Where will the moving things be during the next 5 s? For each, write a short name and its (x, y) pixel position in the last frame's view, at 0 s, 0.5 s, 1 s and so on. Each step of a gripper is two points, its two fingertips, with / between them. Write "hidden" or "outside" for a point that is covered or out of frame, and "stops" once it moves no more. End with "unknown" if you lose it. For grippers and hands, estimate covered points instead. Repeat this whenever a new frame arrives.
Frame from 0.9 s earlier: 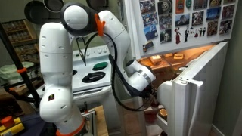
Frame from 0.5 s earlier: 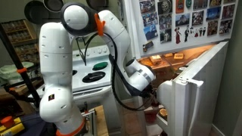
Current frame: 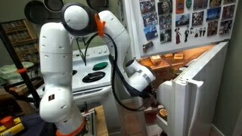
clear bottle of reddish-brown liquid: (154, 100) (148, 98) (142, 91) (138, 87) hidden (118, 70) (113, 68) (112, 67) (108, 68) (96, 70) (93, 70)
gripper: (156, 98)/(151, 96) (151, 96)/(145, 94) (142, 86)/(136, 86) (140, 84)/(134, 85) (134, 80)/(128, 80) (122, 68)/(116, 69) (115, 64)/(109, 65) (115, 64)/(109, 65) (113, 65)/(107, 65) (100, 66)/(94, 66) (93, 66)/(88, 67)

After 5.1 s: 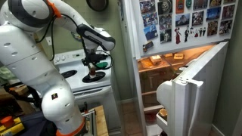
clear bottle of reddish-brown liquid: (92, 70) (96, 72) (99, 74) stops
gripper: (94, 66)/(89, 68) (98, 68)/(93, 70) (100, 70)/(95, 72) (102, 71)/(97, 73) (104, 68)/(95, 72) (102, 62)/(92, 65) (100, 56)/(90, 58) (100, 56)/(89, 57) (100, 56)/(89, 57) (98, 59)/(87, 59) (99, 58)/(88, 59)

